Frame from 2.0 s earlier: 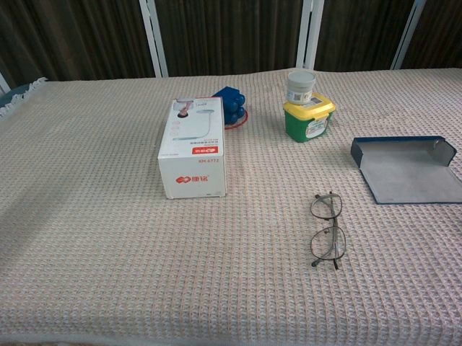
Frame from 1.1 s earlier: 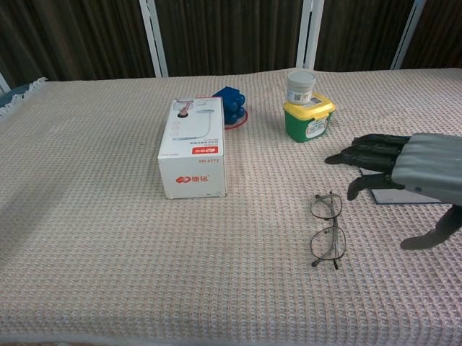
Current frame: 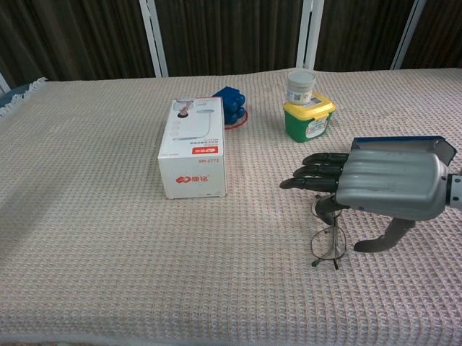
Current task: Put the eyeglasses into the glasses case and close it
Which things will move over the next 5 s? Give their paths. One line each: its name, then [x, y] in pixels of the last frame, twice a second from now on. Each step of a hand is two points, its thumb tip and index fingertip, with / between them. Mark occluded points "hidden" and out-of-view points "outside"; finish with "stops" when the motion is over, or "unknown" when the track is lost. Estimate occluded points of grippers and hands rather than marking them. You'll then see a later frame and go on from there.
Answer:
wire-frame eyeglasses: [329, 228] [336, 225] [339, 220] [367, 186] [422, 149] [411, 148] [414, 147] [418, 148] [415, 151] [410, 154] [411, 158]
grey five-fingered robot hand: [355, 248]/[332, 223] [341, 232]/[340, 221] [337, 222]/[341, 216] [366, 185]/[370, 179] [417, 146]/[421, 142] [403, 144]/[411, 140] [404, 143]/[411, 140] [410, 144]/[416, 140] [408, 148]/[414, 144] [402, 153]/[408, 149] [405, 158]/[408, 149]

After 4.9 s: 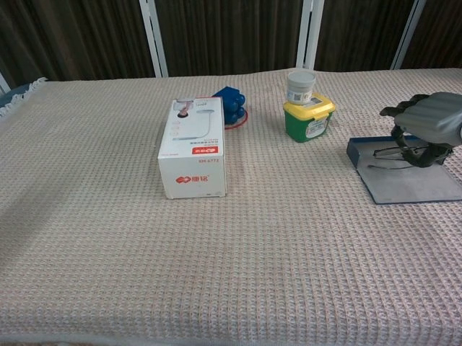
wire-frame eyeglasses: [410, 155] [414, 169] [413, 169] [407, 171] [405, 172] [404, 170] [402, 165] [397, 159] [394, 156] stops
grey five-fingered robot hand: [404, 154]/[408, 150] [411, 172]/[408, 146] [409, 171]/[392, 133] [410, 168]/[382, 119] [414, 171]/[379, 117] [399, 173]/[362, 113] [393, 167]/[356, 110] [387, 160]/[351, 105] [387, 157]/[348, 104] [396, 160]/[354, 105] [425, 177]/[380, 119]

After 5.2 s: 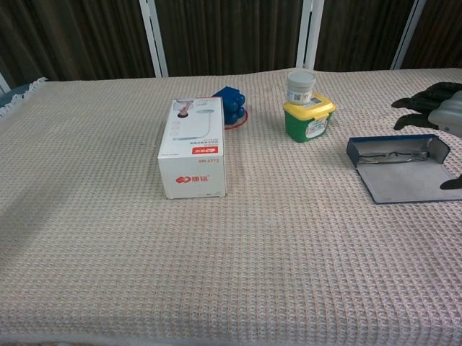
wire-frame eyeglasses: [393, 158] [393, 158] [393, 157] [391, 154] [386, 148] [380, 143] hidden hidden hidden hidden hidden
dark blue glasses case: [407, 169] [407, 169] [407, 167] [403, 163] [396, 155] [387, 146] [395, 144] [407, 158] [416, 179] [425, 175] [430, 170]
grey five-fingered robot hand: [441, 187]/[395, 128] [438, 220]/[425, 187] [430, 207]/[426, 181] [425, 198]/[427, 180] [419, 184]/[424, 171] [410, 167]/[417, 158] [406, 160]/[409, 149] [412, 167]/[409, 151] [422, 180]/[414, 160] [438, 170]/[431, 149] [448, 163]/[442, 143]

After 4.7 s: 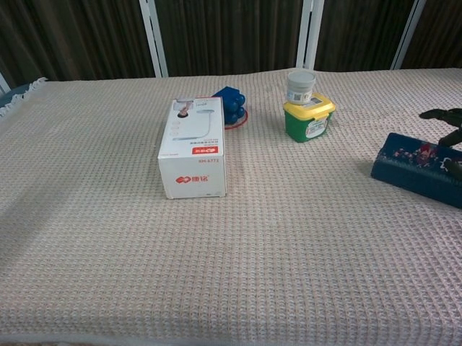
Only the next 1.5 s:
grey five-fingered robot hand: [445, 164]/[440, 143] [451, 163]/[444, 143] [459, 157]/[448, 127] outside

